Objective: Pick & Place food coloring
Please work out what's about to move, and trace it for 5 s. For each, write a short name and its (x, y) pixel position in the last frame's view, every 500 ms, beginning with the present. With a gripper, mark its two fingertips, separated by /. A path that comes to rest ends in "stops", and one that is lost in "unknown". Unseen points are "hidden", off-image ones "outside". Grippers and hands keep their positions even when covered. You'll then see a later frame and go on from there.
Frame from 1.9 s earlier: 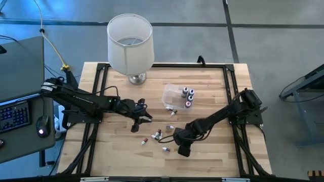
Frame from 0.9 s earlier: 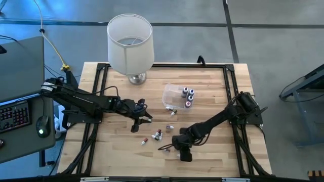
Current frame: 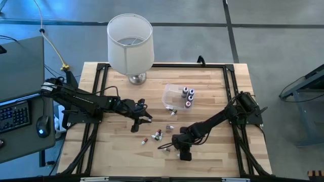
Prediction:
robot's left gripper: (152, 118)/(151, 122) (152, 118)/(152, 122) (152, 117)/(152, 121) (150, 117)/(150, 121) (149, 118)/(150, 121) (149, 116)/(151, 119) (150, 116)/(152, 119) (153, 116)/(153, 119) (144, 117)/(144, 121) stops
robot's right gripper: (182, 148)/(182, 146) (171, 111)/(172, 108) (175, 99)/(175, 97) (175, 100)/(176, 96) (174, 100)/(175, 95) (176, 107)/(177, 102) (177, 110)/(177, 105) (177, 111)/(177, 106) (179, 112)/(179, 107) (178, 114)/(178, 109) (180, 123)/(179, 118)

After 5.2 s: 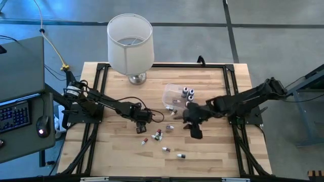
small black food coloring bottle: (181, 156) (181, 156) (181, 156) (181, 156) (181, 156) (181, 156) (181, 156) (181, 156) (179, 149) (175, 141) hidden
robot's left gripper: (144, 119)/(145, 123) (153, 118)/(154, 121) (172, 100)/(173, 103) (172, 97)/(173, 100) (176, 91)/(176, 96) (164, 90)/(165, 95) (150, 98)/(151, 104) (151, 112)/(150, 118) stops
robot's right gripper: (184, 128)/(183, 124) (193, 140)/(192, 135) (197, 142)/(196, 137) (196, 130)/(196, 125) (189, 135)/(188, 130) (177, 158)/(176, 153) (181, 159)/(181, 154) (182, 158)/(182, 153) (182, 156)/(182, 153) (172, 118)/(173, 115) (171, 99)/(172, 96)

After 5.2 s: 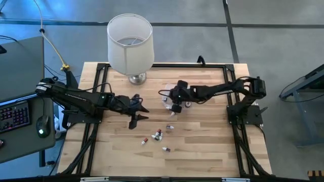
small violet food coloring bottle: (170, 127) (170, 127) (170, 127) hidden hidden hidden hidden hidden (178, 95) stops
robot's left gripper: (149, 112)/(149, 117) (146, 123)/(146, 128) (145, 128)/(145, 133) (145, 127)/(145, 132) (146, 126)/(146, 131) (146, 125)/(146, 130) (148, 120)/(148, 125) (144, 134)/(145, 138) (144, 139)/(145, 143) stops
robot's right gripper: (171, 98)/(171, 95) (165, 110)/(165, 106) (170, 128)/(170, 123) (170, 130)/(170, 126) (165, 111)/(166, 109) (174, 95)/(174, 93) (173, 96)/(174, 91) (169, 115)/(169, 110) (170, 125)/(170, 120) stops

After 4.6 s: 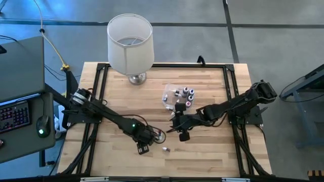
robot's left gripper: (143, 139)/(144, 144) (144, 139)/(145, 144) (149, 132)/(149, 134) (170, 96)/(170, 99) (171, 95)/(171, 97) (171, 95)/(171, 99) (169, 96)/(168, 100) (156, 99)/(155, 104) (152, 110)/(151, 115) stops
robot's right gripper: (171, 126)/(170, 121) (170, 126)/(170, 121) (174, 126)/(173, 121) (186, 130)/(186, 125) (185, 133)/(185, 128) (184, 136)/(184, 131) (183, 137)/(183, 131) (172, 145)/(172, 140) (165, 150)/(165, 145) (167, 149)/(167, 145) (163, 127)/(163, 125)

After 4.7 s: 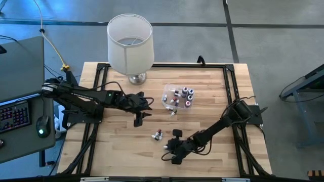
small maroon food coloring bottle: (168, 148) hidden hidden hidden hidden hidden hidden (179, 107) stops
small green food coloring bottle: (155, 138) (155, 138) (155, 138) (155, 138) (155, 138) (156, 137) (157, 136) (158, 135) (162, 126) (167, 115) (172, 106)
robot's left gripper: (152, 110)/(152, 115) (152, 110)/(152, 115) (152, 113)/(152, 118) (153, 120)/(153, 125) (154, 134)/(153, 139) (154, 136)/(153, 140) (156, 136)/(154, 140) (162, 136)/(161, 138) (172, 104)/(172, 106) (170, 93)/(171, 98) (159, 93)/(159, 98)
robot's right gripper: (166, 147)/(167, 145) (168, 104)/(169, 102) (172, 95)/(173, 92) (171, 99)/(172, 96) (169, 112)/(170, 109) (170, 121)/(171, 117) (172, 129)/(172, 125) (175, 137)/(175, 133) (186, 138)/(187, 135) (186, 135)/(187, 132) (175, 133)/(175, 127)

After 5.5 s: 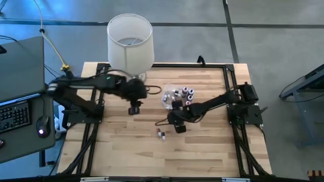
small green food coloring bottle: (172, 106) hidden hidden hidden hidden hidden (175, 102) stops
robot's left gripper: (143, 97)/(143, 102) (138, 103)/(139, 108) (138, 104)/(139, 108) (139, 103)/(139, 108) (142, 103)/(143, 108) (149, 106)/(150, 111) (166, 109)/(166, 114) (170, 107)/(171, 111) (170, 107)/(171, 111) (172, 104)/(172, 108) (174, 103)/(175, 107)
robot's right gripper: (173, 120)/(172, 115) (175, 114)/(173, 109) (175, 114)/(174, 111) (174, 108)/(174, 106) (175, 96)/(176, 93) (176, 95)/(176, 90) (187, 107)/(187, 103) (190, 115)/(191, 111) (186, 119)/(186, 117) (186, 118)/(187, 114) (186, 118)/(187, 113)

